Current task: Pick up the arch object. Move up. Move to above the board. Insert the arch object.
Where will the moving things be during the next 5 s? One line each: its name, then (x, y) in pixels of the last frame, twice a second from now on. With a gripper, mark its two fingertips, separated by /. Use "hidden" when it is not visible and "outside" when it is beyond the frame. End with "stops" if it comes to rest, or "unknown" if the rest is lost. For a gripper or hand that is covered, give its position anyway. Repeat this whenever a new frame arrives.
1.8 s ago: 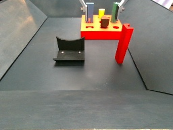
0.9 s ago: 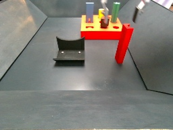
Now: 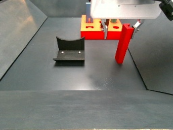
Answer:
red arch peg: (124, 43) (118, 43) (116, 42) (115, 39) (118, 26) (119, 13) (111, 4) hidden hidden hidden hidden
gripper: (106, 38)/(129, 38) (112, 36)/(121, 36) (111, 35)/(121, 35) (110, 33)/(120, 33) (113, 19)/(124, 19) outside/(127, 1) outside outside outside outside outside

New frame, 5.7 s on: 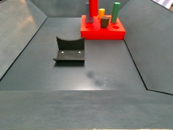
red arch peg: (94, 4) (93, 7) (92, 10) (90, 12) (91, 13) (93, 13) (93, 12) (92, 13) (93, 13) (92, 15) (88, 18)
gripper: outside outside (93, 1)/(93, 2) (91, 3)/(91, 4) (92, 4)/(93, 6) (96, 4)/(96, 6) (96, 2)/(96, 4) (94, 4)/(94, 6) (97, 4)/(96, 6) (94, 8)/(94, 10) (89, 13)/(88, 16)

